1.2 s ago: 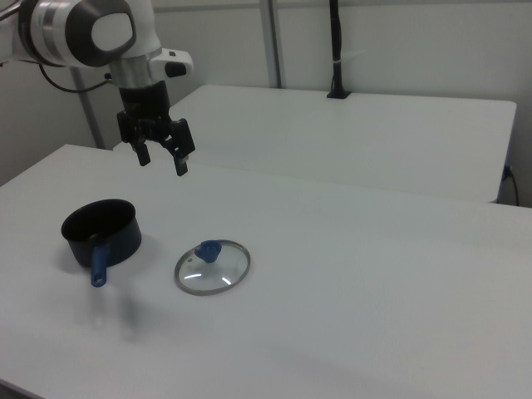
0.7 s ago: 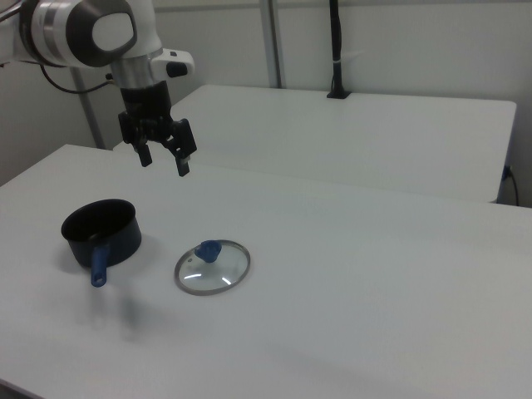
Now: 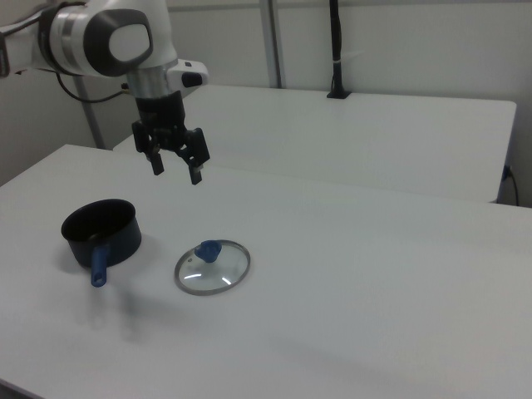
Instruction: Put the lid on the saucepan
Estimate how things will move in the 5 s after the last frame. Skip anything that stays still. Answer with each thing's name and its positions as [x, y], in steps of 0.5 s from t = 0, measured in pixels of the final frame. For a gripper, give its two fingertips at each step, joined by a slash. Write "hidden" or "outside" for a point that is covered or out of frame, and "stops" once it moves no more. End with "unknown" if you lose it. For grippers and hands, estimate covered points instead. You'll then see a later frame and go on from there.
glass lid with blue knob: [212, 267] [212, 267] [212, 267] [212, 267] [211, 266] [210, 266] [194, 238] [178, 210] [153, 206] [126, 209] [99, 211]
gripper: [198, 182]/[163, 174] [218, 195]/[184, 188] [216, 222]/[184, 215] [216, 242]/[186, 235] [218, 251]/[190, 246] [220, 256]/[196, 251] [219, 252]/[199, 249] [194, 204]/[174, 200] [118, 188]/[99, 185] [101, 197]/[83, 194] [101, 200]/[82, 197]

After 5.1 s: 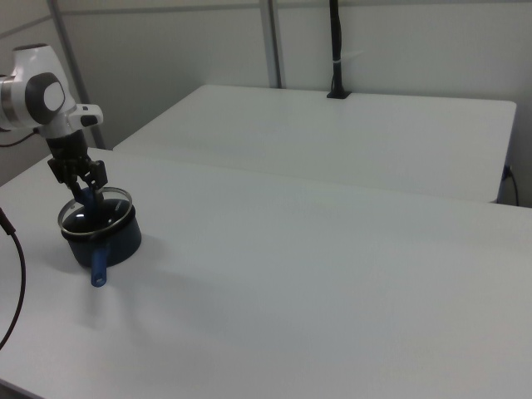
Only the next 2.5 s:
gripper: [100, 201]/[81, 199] [100, 207]/[80, 204] [119, 186]/[92, 180] [162, 168]/[130, 162] [182, 166]/[149, 159] [184, 168]/[151, 161]

